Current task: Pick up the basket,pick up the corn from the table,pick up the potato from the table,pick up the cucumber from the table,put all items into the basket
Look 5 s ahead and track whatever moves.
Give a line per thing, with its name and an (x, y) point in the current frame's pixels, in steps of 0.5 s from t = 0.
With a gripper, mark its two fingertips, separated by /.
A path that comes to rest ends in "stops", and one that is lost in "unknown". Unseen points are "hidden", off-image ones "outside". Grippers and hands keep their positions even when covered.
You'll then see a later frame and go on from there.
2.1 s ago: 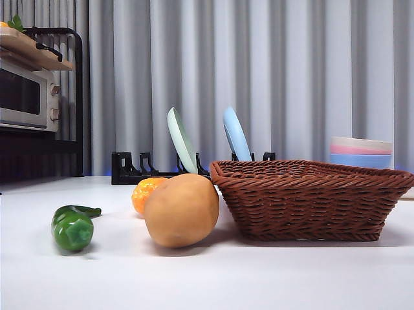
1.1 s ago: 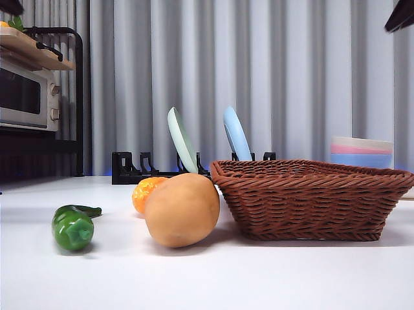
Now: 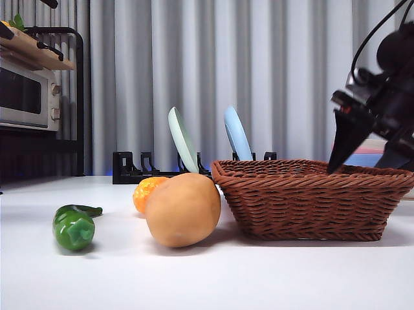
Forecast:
brown wicker basket: (313, 200) (322, 165) (337, 74) (340, 53) (320, 78) (286, 116) (290, 121) (305, 120) stops
orange-yellow corn cob: (157, 196) (157, 196) (157, 196) (153, 183) (179, 140) (232, 91) (271, 107) (286, 117) stops
tan potato: (182, 211) (194, 212) (200, 213) stops
green cucumber: (75, 227) (75, 227) (75, 227) (75, 227) (75, 227) (75, 227) (75, 227) (75, 227) (75, 227) (66, 222) (55, 1)
left gripper: (12, 37)/(56, 7) (60, 67)/(100, 33) (125, 157)/(169, 141) (132, 182)/(173, 177) (156, 140)/(197, 136) (213, 93)/(254, 85) outside (0, 71)/(84, 70) (39, 201)/(120, 189) (43, 227)/(86, 231) outside
right gripper: (329, 172)/(369, 176) (345, 135)/(353, 133) (374, 44)/(381, 43) (385, 21)/(392, 20) (356, 48)/(364, 47) (309, 89)/(317, 87) (311, 96)/(319, 95) (326, 96)/(334, 95) stops

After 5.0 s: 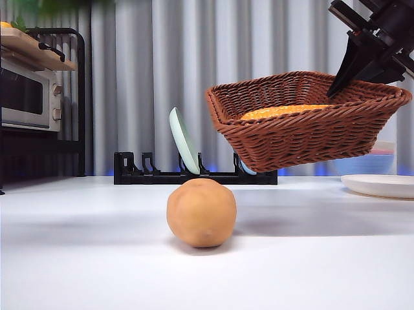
brown wicker basket: (308, 120) (281, 119) (282, 117) (307, 106) (339, 95) (337, 97) (294, 97) (231, 92) (223, 108) (241, 141) (217, 200)
orange-yellow corn cob: (289, 118) (264, 115) (266, 113) (290, 109) (320, 97) (316, 95) (270, 85) (206, 69) (199, 98) (221, 135) (197, 185)
tan potato: (200, 213) (200, 213) (200, 213) (200, 213) (198, 213) (191, 211) (177, 158) (183, 77) (159, 82) (192, 117) (182, 173)
green cucumber: (55, 1) hidden (256, 116) (281, 107) (314, 101) hidden hidden hidden (185, 103) (212, 138) hidden
left gripper: outside outside (212, 77)/(250, 58) outside (151, 173)/(228, 145) (159, 219)/(230, 206) (147, 170)/(216, 165) (153, 88)/(218, 86) (157, 28)/(215, 13) outside outside
right gripper: (329, 96)/(336, 95) (303, 94)/(310, 92) (304, 92)/(312, 91) (332, 85)/(340, 84) (371, 77)/(378, 77) (368, 79)/(376, 78) (324, 73)/(331, 73) (263, 62)/(271, 62) (251, 77)/(259, 76) (272, 113)/(280, 112) (256, 153)/(286, 160)

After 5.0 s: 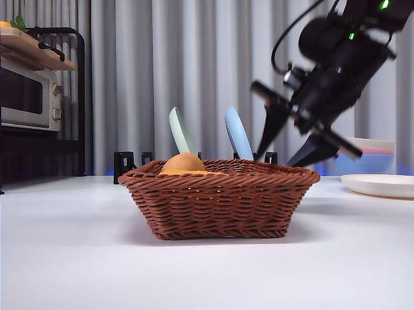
left gripper: outside outside outside (7, 41)/(46, 40) (0, 56)/(21, 50) (0, 57)/(6, 50) outside outside outside outside outside
right gripper: (256, 160)/(285, 166) (281, 32)/(316, 53) (324, 13)/(361, 21) (363, 50)/(407, 52) (376, 69)/(413, 71) stops

